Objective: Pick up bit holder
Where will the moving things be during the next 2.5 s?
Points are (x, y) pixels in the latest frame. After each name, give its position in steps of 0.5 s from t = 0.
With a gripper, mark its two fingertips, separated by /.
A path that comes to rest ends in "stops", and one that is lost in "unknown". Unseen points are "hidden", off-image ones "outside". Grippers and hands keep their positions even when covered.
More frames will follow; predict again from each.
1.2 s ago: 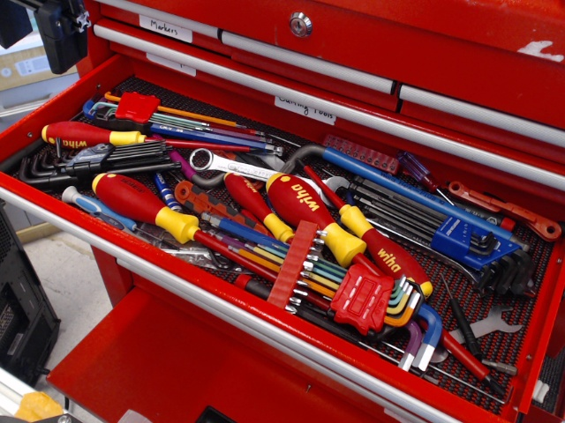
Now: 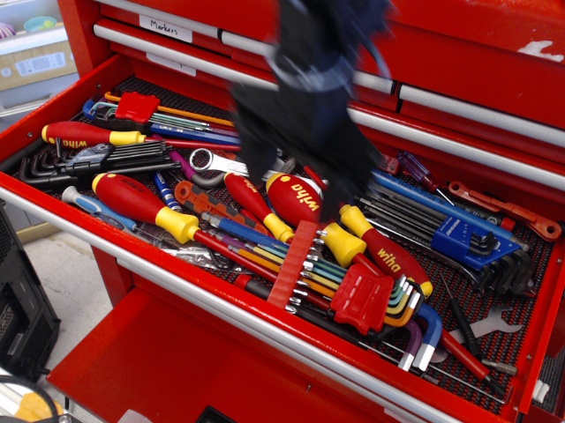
red bit holder with metal bits: (295, 265) (295, 265) (295, 265) (295, 265) (290, 247) (279, 201)
black robot gripper: (257, 181)/(328, 219) (285, 257)/(350, 284) (273, 251)/(336, 271) (275, 253)/(331, 268) (279, 234)/(320, 246) (273, 184)/(311, 200)

